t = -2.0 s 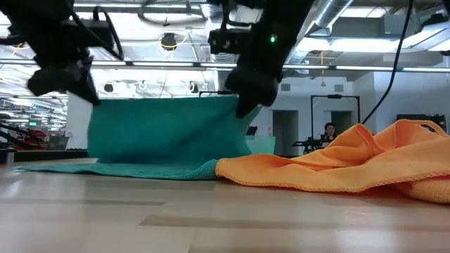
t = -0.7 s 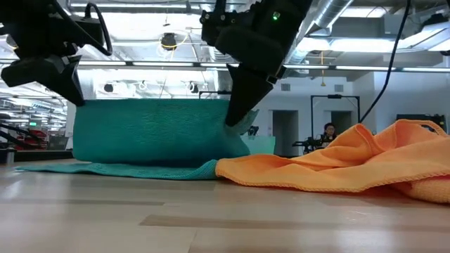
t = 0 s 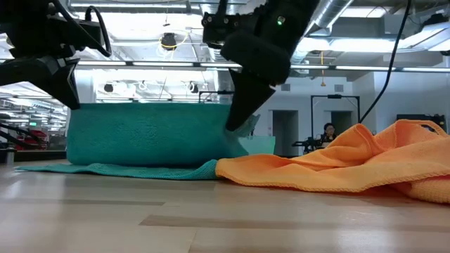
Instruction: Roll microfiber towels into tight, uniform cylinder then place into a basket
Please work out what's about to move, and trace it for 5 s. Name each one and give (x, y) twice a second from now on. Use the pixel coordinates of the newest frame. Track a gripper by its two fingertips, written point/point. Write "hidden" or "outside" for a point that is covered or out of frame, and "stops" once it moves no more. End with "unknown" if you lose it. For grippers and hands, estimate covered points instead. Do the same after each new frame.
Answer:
teal microfiber towel: (148, 144) (149, 154) (148, 159) (148, 162) (148, 162) (146, 163) (141, 165) (137, 166) stops
robot's left gripper: (74, 107)/(74, 108) (71, 108)/(68, 113) (97, 122)/(96, 126) (99, 140)/(100, 143) (91, 148)/(93, 150) (80, 152)/(82, 152) (48, 153)/(46, 154) (14, 154)/(12, 154) (30, 95)/(27, 95) (53, 110)/(53, 110) (81, 93)/(81, 93)
robot's right gripper: (231, 129)/(231, 128) (224, 140)/(224, 139) (226, 146)/(226, 145) (249, 107)/(248, 107) (271, 79)/(268, 80) (278, 110)/(275, 107) (279, 111)/(276, 109) (268, 109)/(268, 108) (261, 106)/(262, 105) (306, 155)/(305, 149) (313, 101)/(315, 101)

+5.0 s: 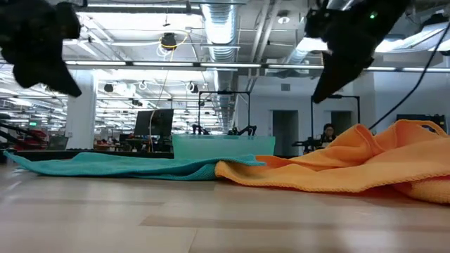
teal microfiber towel: (134, 166) (134, 166) (134, 166) (134, 166) (134, 166) (134, 167) (133, 165) (130, 160) (120, 159) stops
robot's left gripper: (81, 93)/(81, 93) (100, 96)/(101, 93) (85, 128)/(90, 126) (74, 146)/(80, 145) (75, 160)/(82, 159) (83, 160)/(88, 158) (92, 156)/(92, 156) (106, 131)/(106, 131) (88, 131)/(88, 131) (91, 129)/(91, 129) (93, 127)/(94, 126)
robot's right gripper: (313, 101)/(315, 101) (297, 117)/(301, 119) (285, 122)/(288, 125) (288, 123)/(291, 125) (288, 123)/(291, 125) (288, 123)/(291, 125) (271, 105)/(277, 112) (273, 108)/(278, 114) (274, 109)/(280, 116) (256, 107)/(267, 119) (238, 110)/(247, 122)

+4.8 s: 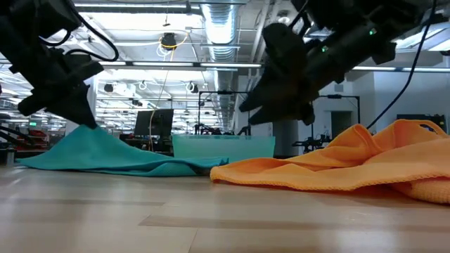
robot's left gripper: (93, 127)/(93, 127) (92, 127)/(95, 126) (92, 127)/(95, 126) (92, 127)/(95, 126) (92, 127)/(95, 126) (92, 127)/(95, 126) (97, 124)/(97, 124) (93, 126)/(97, 124) (78, 146)/(87, 143) (89, 153)/(97, 149) (89, 155)/(96, 151)
robot's right gripper: (240, 110)/(249, 122) (233, 121)/(244, 135) (213, 153)/(227, 165) (211, 152)/(222, 162) (207, 146)/(218, 156) (214, 159)/(217, 162) (212, 156)/(213, 156) stops

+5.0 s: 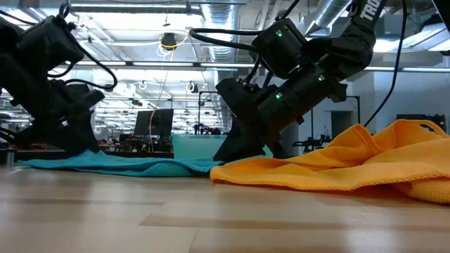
teal microfiber towel: (125, 165) (127, 164) (153, 150) (176, 132) (183, 112) (182, 105) (180, 115) (174, 125) (164, 124) (157, 143) (150, 149)
robot's left gripper: (89, 155)/(96, 151) (100, 148)/(100, 148) (112, 133)/(112, 133) (124, 83)/(124, 83) (121, 69)/(121, 69) (122, 56)/(122, 56) (107, 60)/(107, 60) (101, 108)/(101, 108) (104, 75)/(104, 75) (90, 113)/(90, 113) (94, 125)/(94, 125)
robot's right gripper: (214, 158)/(214, 158) (214, 158)/(214, 158) (218, 127)/(219, 127) (255, 85)/(256, 85) (265, 73)/(265, 73) (258, 66)/(258, 66) (259, 52)/(259, 52) (255, 111)/(255, 111) (238, 71)/(238, 72) (240, 118)/(241, 118) (239, 136)/(240, 136)

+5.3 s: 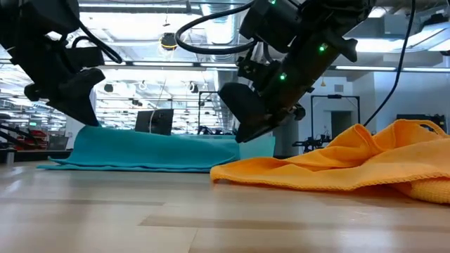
teal microfiber towel: (146, 153) (141, 158) (138, 162) (138, 162) (138, 162) (120, 163) (89, 164) (77, 165) (76, 165) (93, 166) (119, 168)
robot's left gripper: (94, 125)/(94, 125) (96, 117)/(102, 119) (115, 87)/(122, 89) (166, 103)/(173, 101) (200, 142)/(207, 142) (191, 162)/(196, 164) (130, 182)/(127, 184) (118, 132)/(117, 134) (76, 144)/(82, 149) (85, 162)/(91, 166) (183, 147)/(185, 149)
robot's right gripper: (236, 139)/(242, 139) (233, 135)/(244, 134) (248, 102)/(257, 104) (292, 68)/(296, 69) (298, 62)/(301, 62) (305, 75)/(310, 74) stops

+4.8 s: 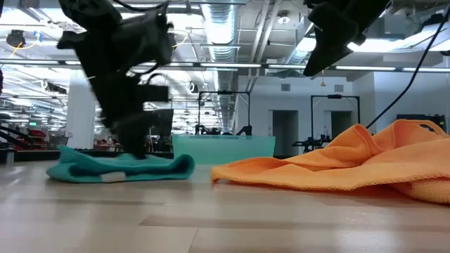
teal microfiber towel: (120, 167) (119, 168) (119, 168) (119, 168) (119, 168) (119, 168) (119, 168) (131, 170) (151, 174) (155, 174) (155, 174)
robot's left gripper: (145, 159)/(148, 162) (174, 147)/(175, 149) (166, 120)/(167, 123) (170, 117)/(172, 119) (169, 117)/(172, 119) (168, 119)/(170, 121) (146, 128)/(149, 130) (164, 171)/(165, 174) (203, 169)/(200, 173) (183, 124)/(180, 129) (96, 92)/(81, 99)
robot's right gripper: (304, 75)/(309, 74) (308, 72)/(312, 72) (335, 105)/(334, 111) (348, 142)/(348, 149) (366, 172)/(372, 174) (355, 148)/(363, 143) (297, 120)/(300, 119) (286, 110)/(287, 111) (287, 113)/(289, 114) (288, 112)/(290, 113) (268, 35)/(265, 42)

